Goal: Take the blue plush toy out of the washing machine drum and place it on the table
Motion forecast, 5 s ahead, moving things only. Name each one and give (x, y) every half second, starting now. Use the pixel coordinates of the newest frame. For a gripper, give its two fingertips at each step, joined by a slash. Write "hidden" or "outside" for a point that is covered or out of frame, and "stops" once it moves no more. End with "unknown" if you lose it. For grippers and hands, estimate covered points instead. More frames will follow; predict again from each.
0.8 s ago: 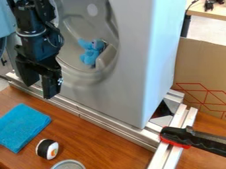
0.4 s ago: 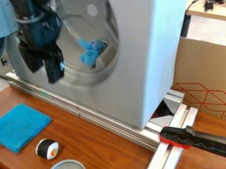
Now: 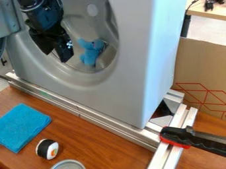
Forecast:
blue plush toy: (91, 52) (91, 52) (91, 52) (91, 52) (86, 49) (79, 45) (71, 54) (61, 83) (65, 123) (85, 140) (91, 146)
black robot gripper: (48, 53)/(66, 61) (55, 53)/(72, 59) (62, 53)/(78, 57) (69, 55)/(84, 57) (68, 52)/(79, 54) (64, 47)/(71, 49) (57, 55)/(63, 56) (47, 81)/(53, 82) (50, 123)/(58, 125) (70, 140)/(77, 143) (76, 146)/(82, 149)

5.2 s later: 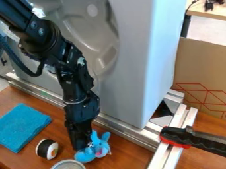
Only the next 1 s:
black robot gripper: (77, 147)/(83, 150) (55, 112)/(69, 125) (31, 99)/(49, 115)

